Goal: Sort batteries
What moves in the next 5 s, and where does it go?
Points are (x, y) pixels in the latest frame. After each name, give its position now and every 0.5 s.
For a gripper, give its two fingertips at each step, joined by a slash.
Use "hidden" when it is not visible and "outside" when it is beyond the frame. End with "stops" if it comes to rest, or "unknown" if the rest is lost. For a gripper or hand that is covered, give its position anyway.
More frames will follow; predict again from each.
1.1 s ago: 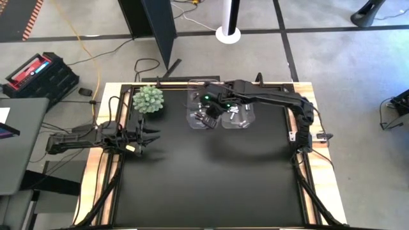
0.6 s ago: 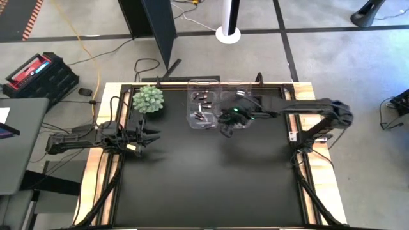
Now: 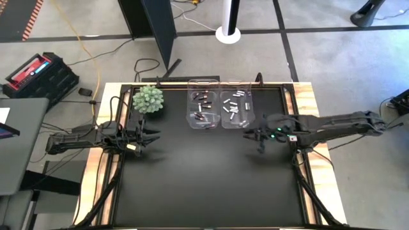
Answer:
right gripper: (243, 132)/(243, 137) (253, 137)/(253, 142) (256, 138)/(256, 143) (255, 137)/(255, 142) (251, 140)/(252, 144) stops

